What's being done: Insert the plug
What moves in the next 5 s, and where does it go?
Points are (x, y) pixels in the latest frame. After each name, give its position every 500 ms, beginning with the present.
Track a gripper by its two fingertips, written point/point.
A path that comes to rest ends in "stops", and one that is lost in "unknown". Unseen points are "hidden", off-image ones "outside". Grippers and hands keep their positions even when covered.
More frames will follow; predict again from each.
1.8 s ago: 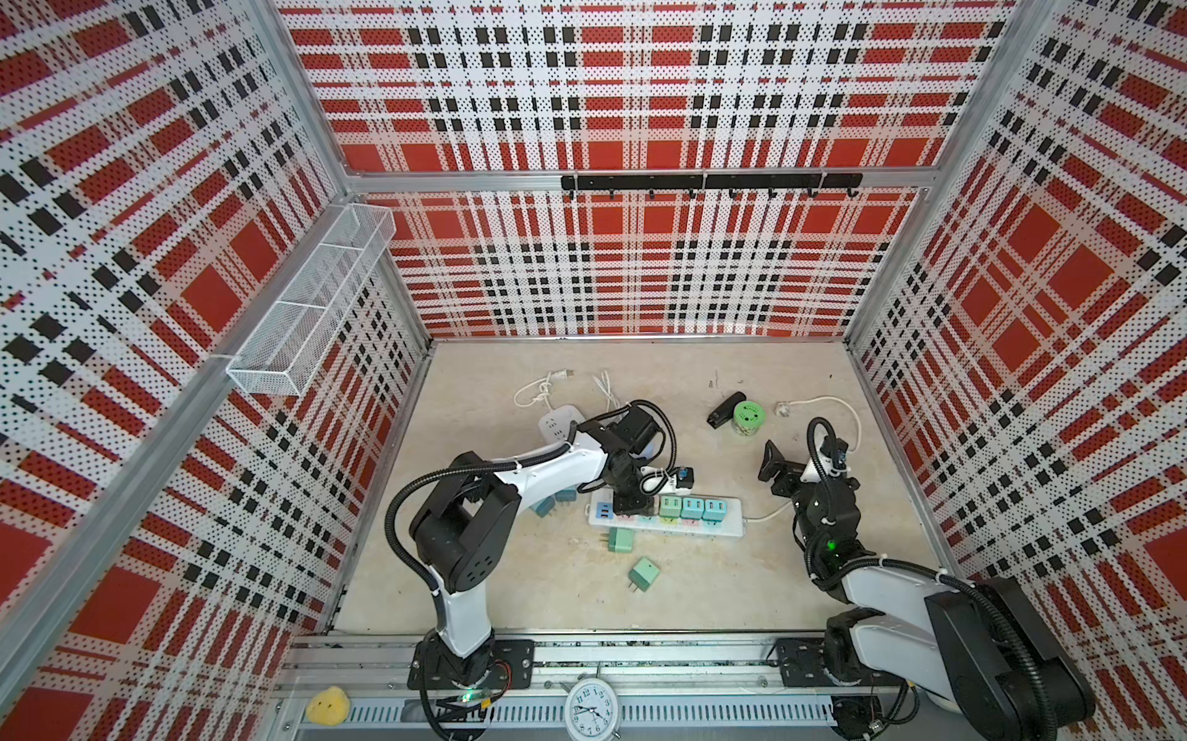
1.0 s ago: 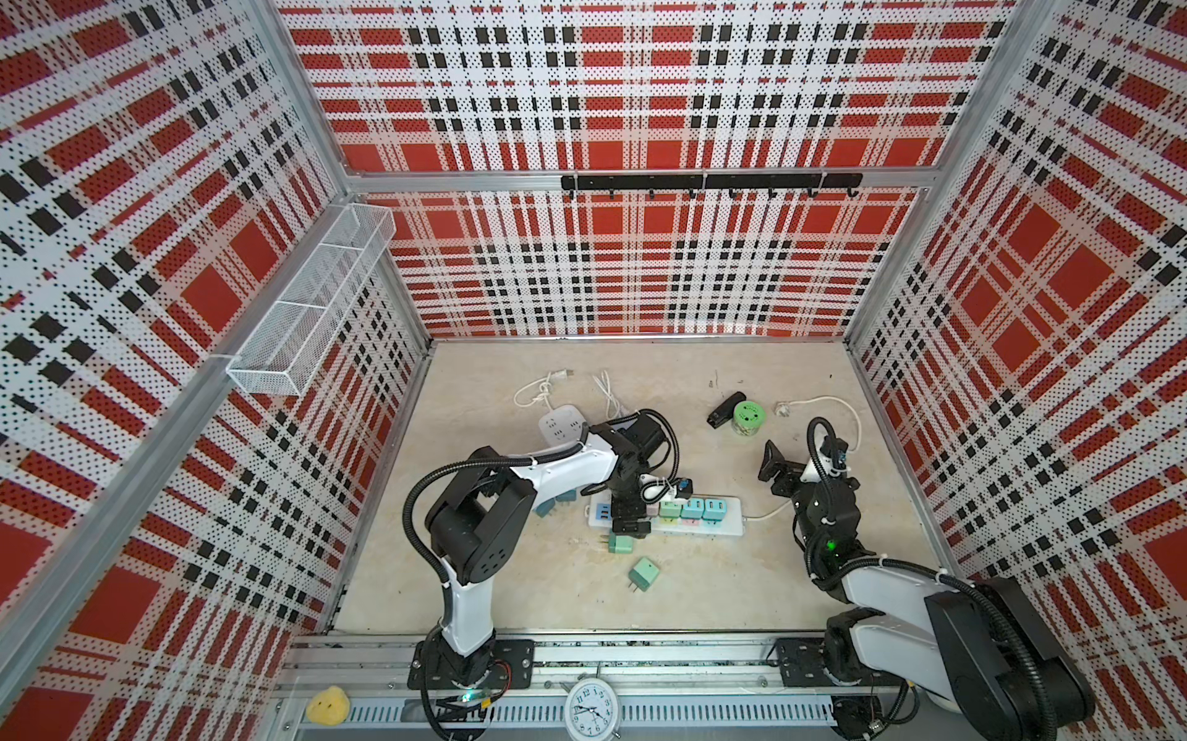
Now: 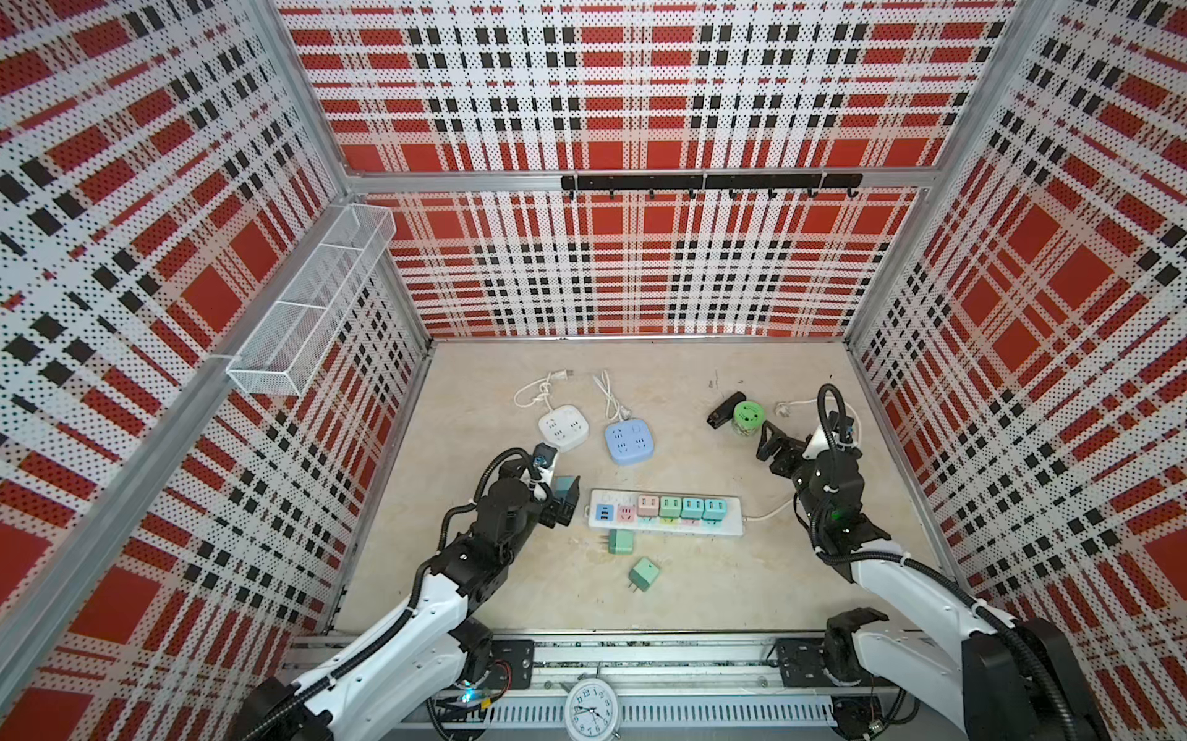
left gripper: (571, 519)/(577, 480) (563, 507)/(564, 468) (554, 496)/(551, 457) (548, 487)/(542, 447) (547, 484)/(540, 443) (547, 484)/(540, 443) (547, 484)/(540, 443) (547, 484)/(540, 443) (547, 484)/(540, 443) (547, 484)/(540, 443) (538, 478)/(527, 439)
right gripper: (764, 422)/(812, 426) (724, 479)/(756, 470) (684, 536)/(700, 513) (656, 578)/(661, 545) (644, 590)/(649, 555) (633, 592)/(640, 559) (645, 598)/(641, 563) (651, 600)/(642, 567) (648, 597)/(636, 571) (645, 597)/(634, 574) (657, 585)/(648, 561)

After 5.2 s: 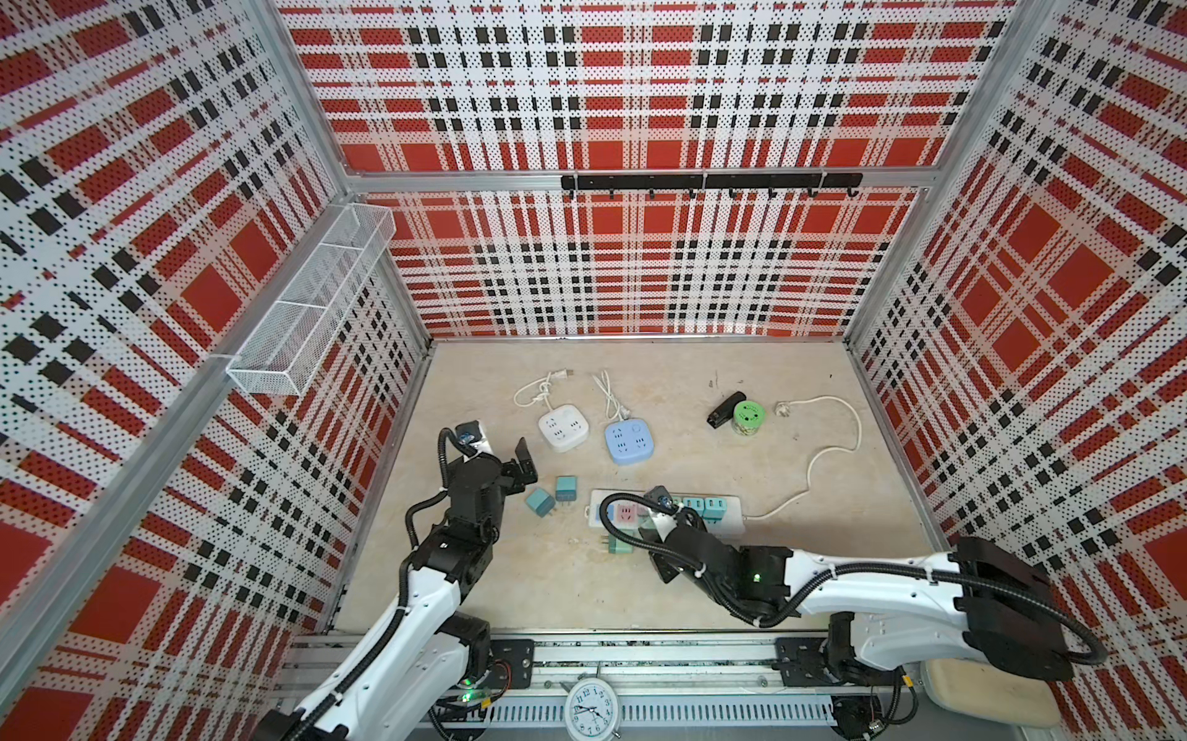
left gripper: (534, 476)/(521, 437) (537, 467)/(531, 433) (586, 484)/(589, 457) (623, 496)/(632, 472) (645, 501)/(652, 475) (655, 497)/(653, 475) (661, 492)/(654, 476) (634, 463)/(635, 448) (621, 482)/(628, 466) (609, 503)/(615, 486) (605, 510)/(609, 494)
right gripper: (662, 580)/(653, 556) (662, 484)/(677, 467) (661, 474)/(677, 456) (658, 479)/(674, 459) (656, 487)/(670, 466) (655, 496)/(667, 466) (655, 510)/(666, 459) (662, 492)/(701, 446) (711, 452)/(767, 432) (744, 440)/(802, 436) (736, 446)/(794, 443)

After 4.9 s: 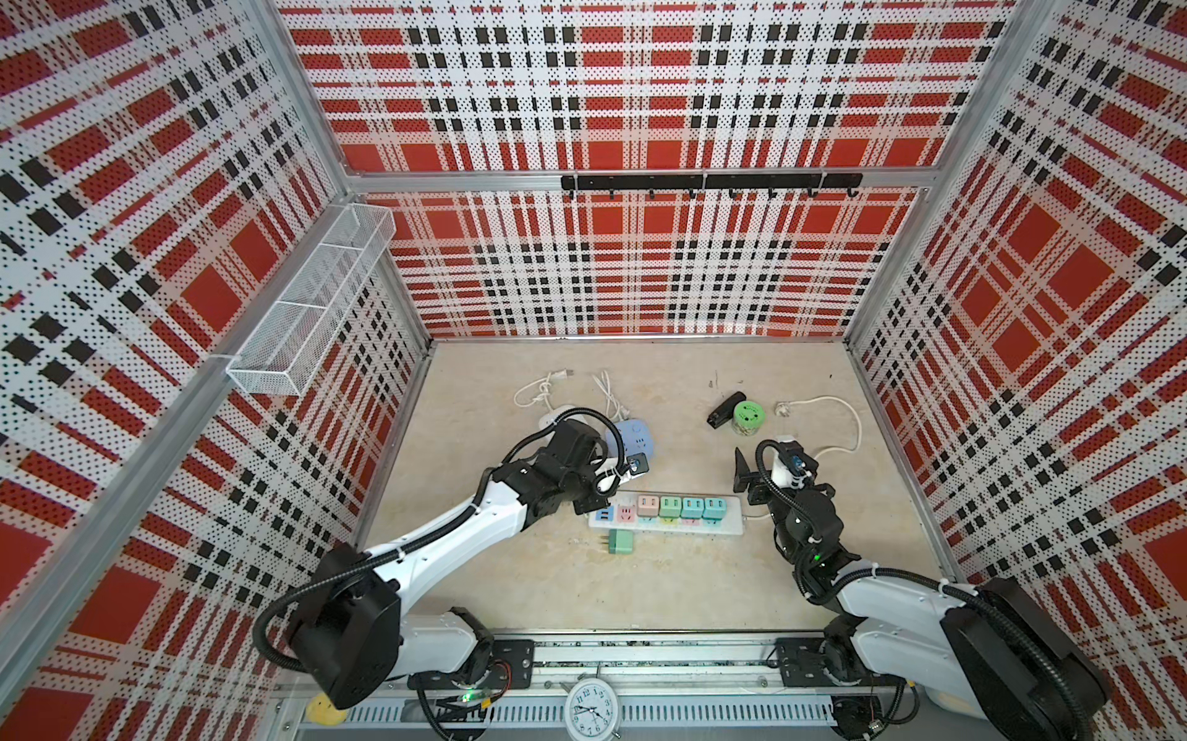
white power strip: (666, 513) (666, 513) (666, 513) (666, 513) (666, 513) (666, 513) (666, 513) (666, 513) (668, 514) (698, 519) (711, 521)
pink plug: (647, 504) (647, 504) (647, 504) (647, 504) (647, 504) (647, 504) (647, 504) (647, 504) (649, 504) (681, 508) (692, 514)
left gripper: (605, 509)/(608, 493) (610, 515)/(612, 498) (610, 521)/(612, 504) (611, 524)/(613, 506) (613, 521)/(615, 505) (615, 518)/(617, 501) (618, 515)/(620, 499) (621, 513)/(623, 496) (623, 513)/(625, 497) (655, 515)/(657, 499) (667, 521)/(668, 504)
right gripper: (736, 446)/(794, 443) (733, 446)/(792, 443) (733, 446)/(792, 443) (734, 445)/(792, 443) (736, 445)/(794, 443) (736, 445)/(794, 443) (736, 445)/(794, 443) (736, 445)/(794, 443) (738, 445)/(796, 441) (742, 444)/(799, 441) (768, 439)/(818, 441)

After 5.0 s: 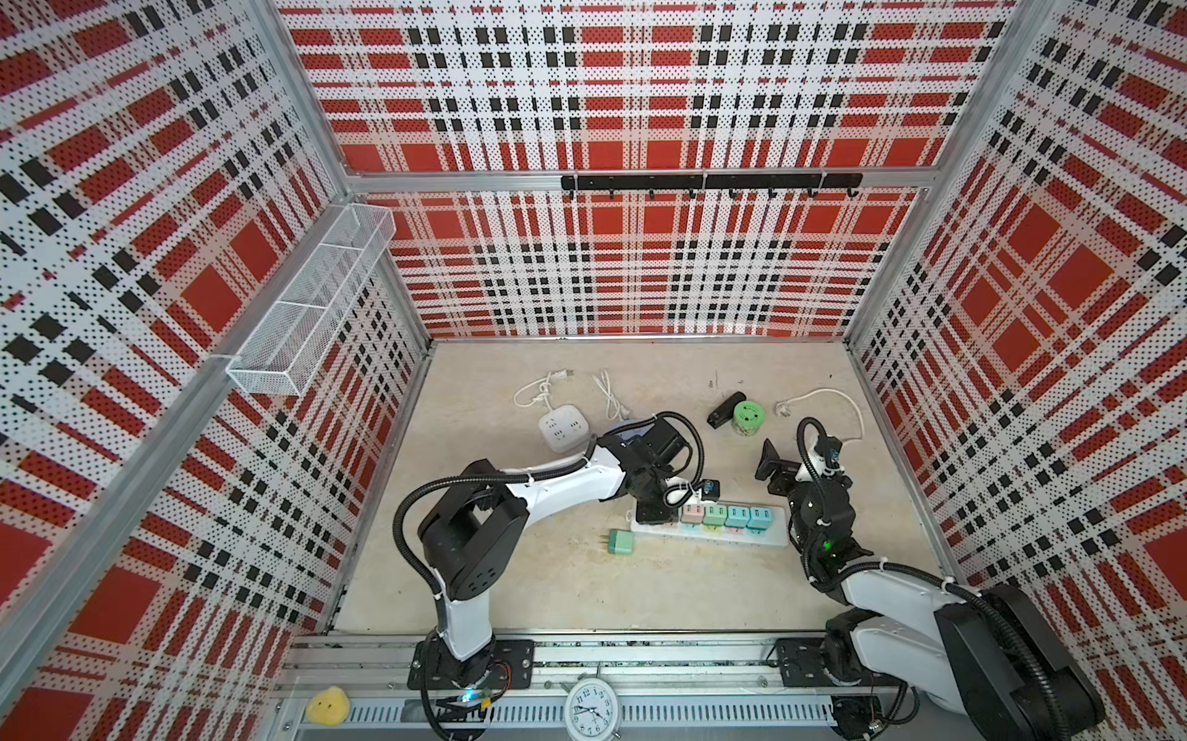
blue square socket: (629, 441) (629, 441) (629, 441) (629, 441) (629, 441) (629, 442) (632, 453) (640, 478) (620, 490) stops
left gripper: (666, 521)/(668, 504) (679, 532)/(679, 511) (618, 493)/(634, 446) (577, 500)/(579, 461) (566, 498)/(565, 458) (565, 496)/(565, 456) (563, 496)/(564, 456) (562, 496)/(564, 456) (562, 496)/(564, 456) (559, 495)/(559, 454) (554, 493)/(549, 455)
right gripper: (768, 439)/(818, 441) (766, 439)/(816, 441) (742, 409)/(783, 413) (667, 414)/(701, 407) (619, 403)/(649, 396) (608, 414)/(639, 409) (612, 435)/(643, 431) (619, 458)/(651, 454) (607, 475)/(639, 469) (600, 460)/(633, 450) (614, 522)/(629, 499)

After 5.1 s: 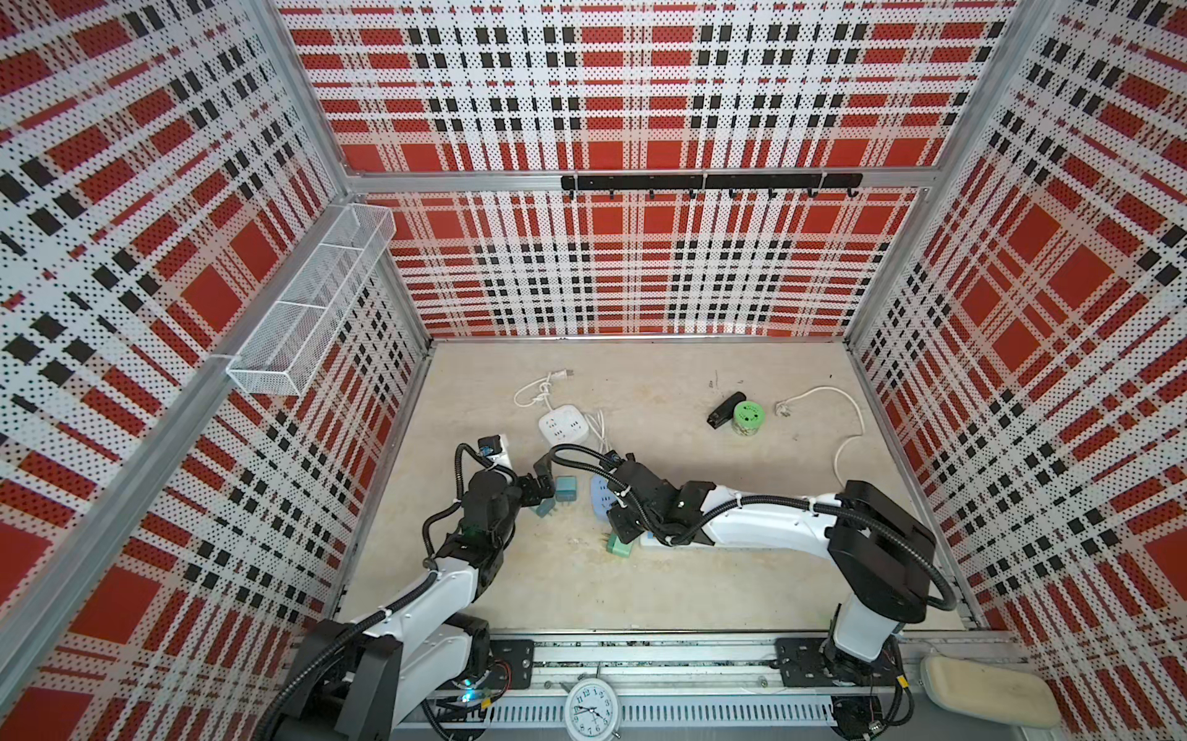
green plug: (619, 543) (616, 553) hidden hidden hidden hidden hidden hidden (649, 482) (649, 488) (647, 494)
left gripper: (553, 493)/(547, 456) (550, 492)/(545, 453) (549, 491)/(545, 452) (549, 491)/(545, 452) (549, 491)/(545, 452) (549, 491)/(545, 452) (538, 487)/(530, 450) (542, 492)/(540, 455) (547, 496)/(547, 458) (578, 508)/(589, 471) (608, 513)/(620, 481)
right gripper: (618, 539)/(629, 513) (612, 550)/(626, 532) (608, 566)/(616, 546) (608, 585)/(601, 556) (618, 591)/(606, 565) (623, 593)/(610, 569) (642, 580)/(629, 558) (641, 517)/(642, 495) (644, 489)/(657, 471) (642, 498)/(657, 480) (641, 505)/(655, 484)

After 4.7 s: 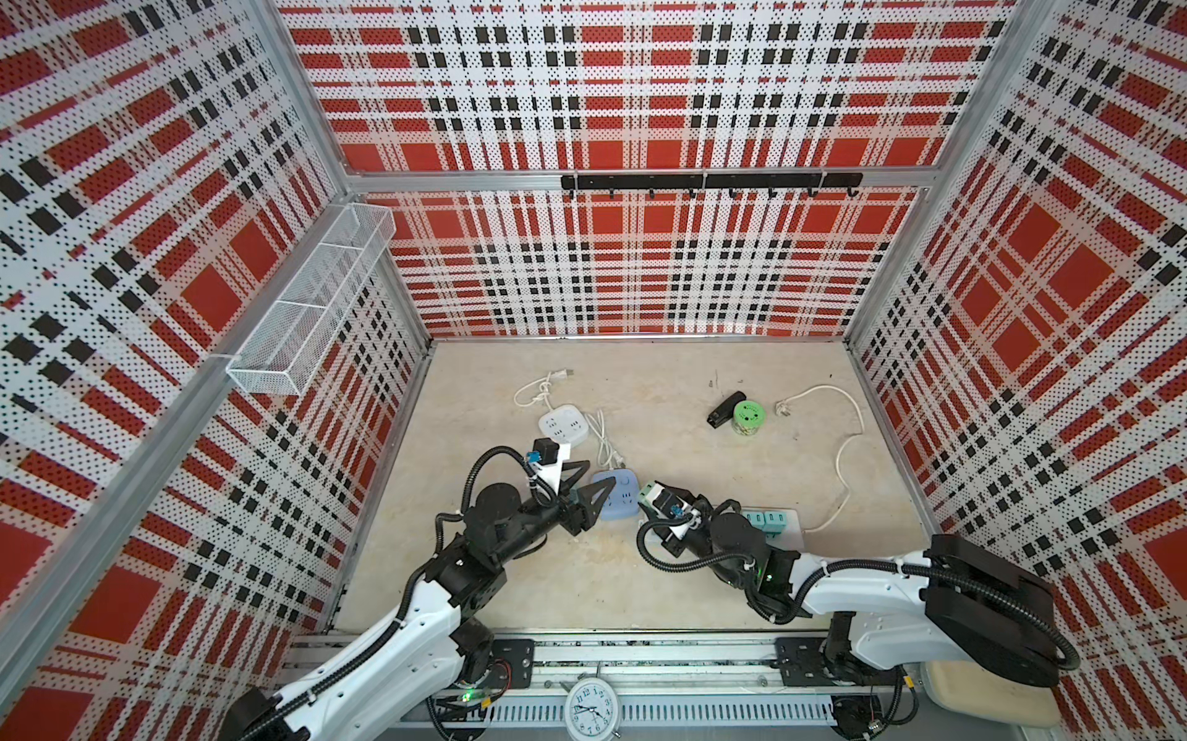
left gripper: (597, 515)/(614, 478) (615, 512)/(624, 483) (632, 509)/(633, 488) (634, 499)/(631, 481) (618, 495)/(619, 477) (597, 528)/(603, 509) (592, 528)/(595, 511) (599, 522)/(603, 506) (615, 509)/(615, 492) stops
right gripper: (642, 502)/(657, 484) (641, 507)/(654, 485) (640, 511)/(652, 487) (638, 517)/(664, 478) (666, 500)/(712, 463) (710, 472)/(766, 461) (738, 467)/(794, 463) (751, 469)/(807, 467) stops

